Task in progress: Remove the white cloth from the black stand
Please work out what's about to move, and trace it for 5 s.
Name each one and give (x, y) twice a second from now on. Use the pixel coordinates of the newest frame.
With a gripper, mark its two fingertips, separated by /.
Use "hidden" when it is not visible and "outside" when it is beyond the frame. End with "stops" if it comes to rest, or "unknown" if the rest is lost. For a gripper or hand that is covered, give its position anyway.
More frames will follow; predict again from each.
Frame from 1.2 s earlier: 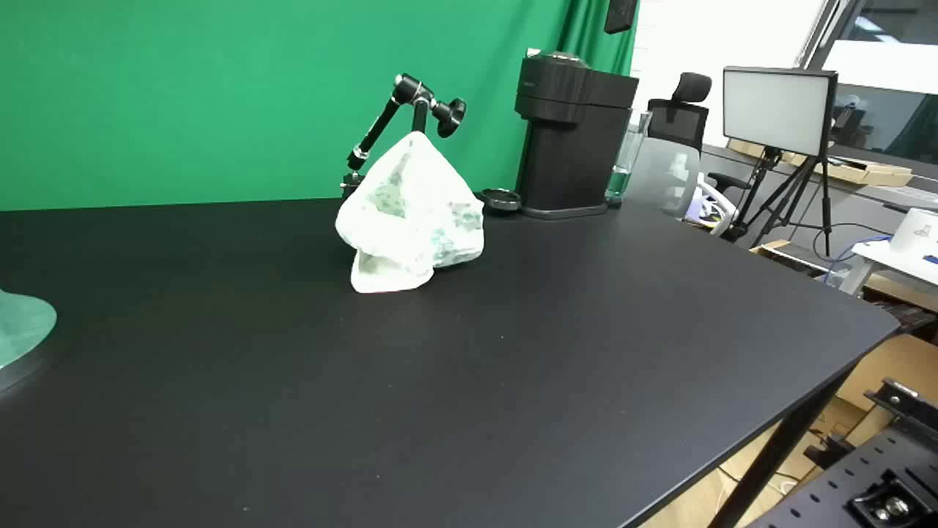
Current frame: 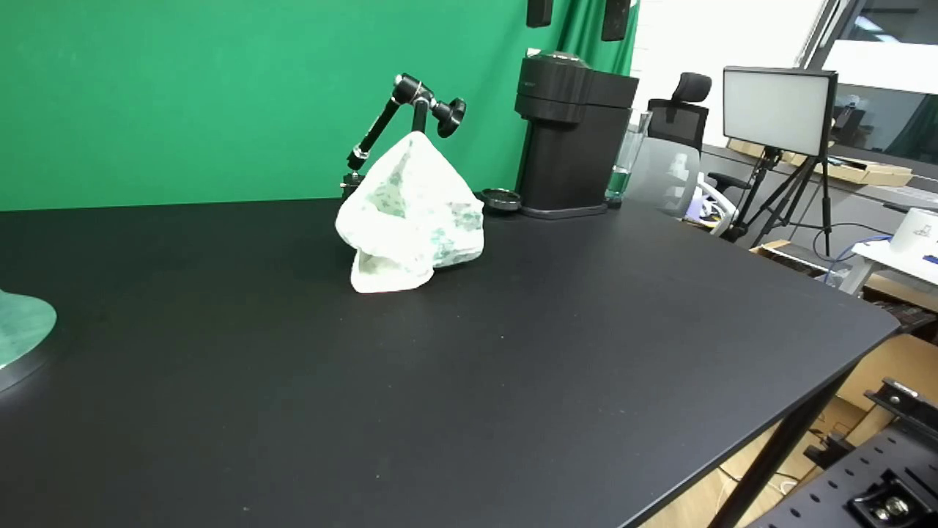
white patterned cloth: (409, 219) (409, 219) (409, 219) (409, 219) (409, 219) (409, 219) (403, 221) (382, 231) (360, 244) (343, 274) (339, 292)
gripper: (607, 38)/(542, 27) (547, 69)/(508, 92) (536, 81)/(500, 107) (490, 119)/(466, 149) (473, 144)/(450, 175) (459, 161)/(444, 180) (445, 179)/(443, 182) (413, 176)/(413, 176) (362, 189)/(362, 190) (384, 206)/(374, 221) (400, 212)/(369, 246)

